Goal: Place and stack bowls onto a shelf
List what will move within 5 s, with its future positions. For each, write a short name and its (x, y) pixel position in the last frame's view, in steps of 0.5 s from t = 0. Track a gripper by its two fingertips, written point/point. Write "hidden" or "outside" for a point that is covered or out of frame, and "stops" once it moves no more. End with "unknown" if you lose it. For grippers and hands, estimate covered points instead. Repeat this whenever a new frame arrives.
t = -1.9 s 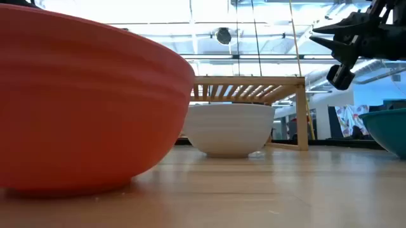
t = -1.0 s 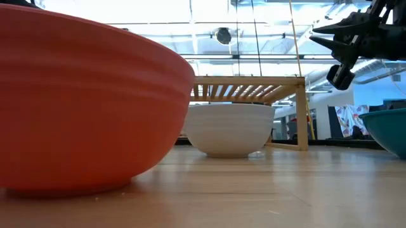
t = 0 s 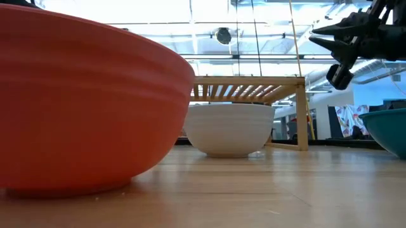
robot's left gripper: (96, 54)/(91, 52) (96, 54)/(92, 52) (96, 54)/(92, 52) (96, 53)/(92, 50) (98, 39)/(94, 36) (98, 39)/(94, 35) (98, 38)/(93, 35) stops
robot's right gripper: (314, 40)/(312, 45) (306, 33)/(305, 36) (307, 26)/(306, 30) (302, 15)/(301, 18) outside outside/(294, 4) outside/(273, 6) (279, 34)/(270, 46) (273, 70)/(262, 76) (266, 84)/(255, 88) (273, 120)/(260, 122)

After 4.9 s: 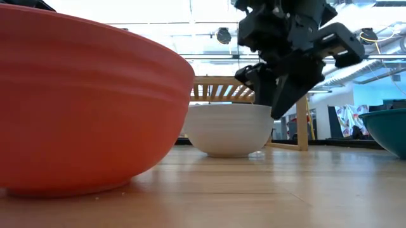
white bowl: (228, 130) (230, 129) (237, 99) (250, 45) (257, 24) (256, 34) (255, 59) (254, 68) (253, 72) (252, 74) (252, 76)
robot's right gripper: (273, 114)/(261, 116) (259, 120)/(256, 121) (249, 86)/(249, 86) (255, 19)/(255, 19) (256, 11)/(256, 11) (253, 15)/(253, 15) (248, 47)/(248, 47) (250, 56)/(250, 56) (251, 64)/(251, 64) (251, 66)/(251, 66) (252, 69)/(252, 69)

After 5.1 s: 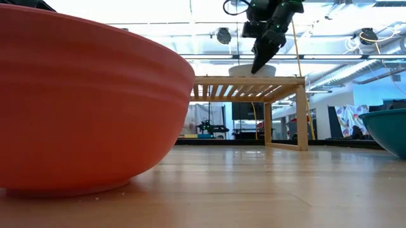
robot's left gripper: (95, 38)/(91, 34) (95, 38)/(91, 34) (95, 38)/(91, 34) (95, 38)/(91, 34) (95, 38)/(91, 34) (95, 35)/(91, 30) outside outside outside outside outside
robot's right gripper: (252, 69)/(252, 69) (251, 67)/(251, 67) (254, 68)/(253, 68) (250, 61)/(249, 62) (250, 47)/(249, 47) (263, 6)/(263, 7) outside outside outside stops

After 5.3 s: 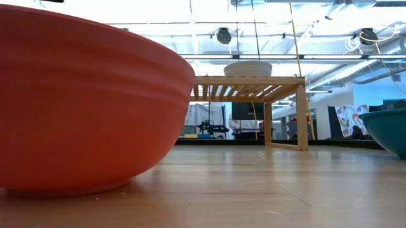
robot's left gripper: outside outside (42, 37)/(30, 27) (50, 77)/(38, 72) (49, 97)/(38, 95) (47, 101)/(36, 100) (51, 103)/(42, 101) (51, 103)/(43, 100) (52, 102)/(44, 98) (46, 110)/(39, 107) (51, 109)/(44, 106)

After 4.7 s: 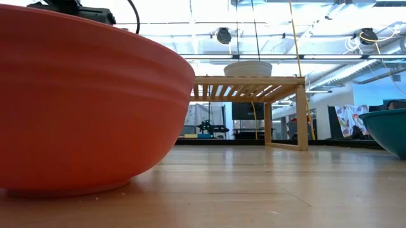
pink bowl: hidden hidden hidden hidden hidden hidden (105, 13) (152, 29) (171, 52) (174, 61) (176, 68)
robot's left gripper: (50, 108)/(43, 105) (50, 109)/(43, 106) (43, 115)/(37, 112) (52, 114)/(50, 113) (46, 109)/(46, 108) (59, 64)/(59, 64) (106, 20)/(106, 20) (145, 30)/(146, 29) (161, 45)/(162, 45) (164, 54)/(164, 54) (167, 63)/(167, 62)

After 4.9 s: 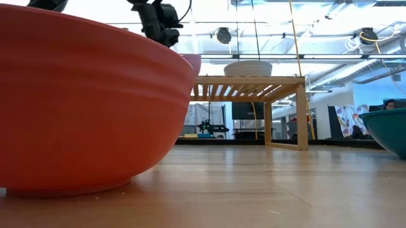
pink bowl: (176, 68) (179, 70) (182, 71) stops
robot's left gripper: (166, 62)/(167, 62) (168, 63)/(168, 63) (170, 64)/(171, 63) (175, 63)/(177, 62) (172, 34)/(173, 32) outside (162, 15)/(162, 15) (174, 53)/(174, 53) (177, 57)/(177, 57) stops

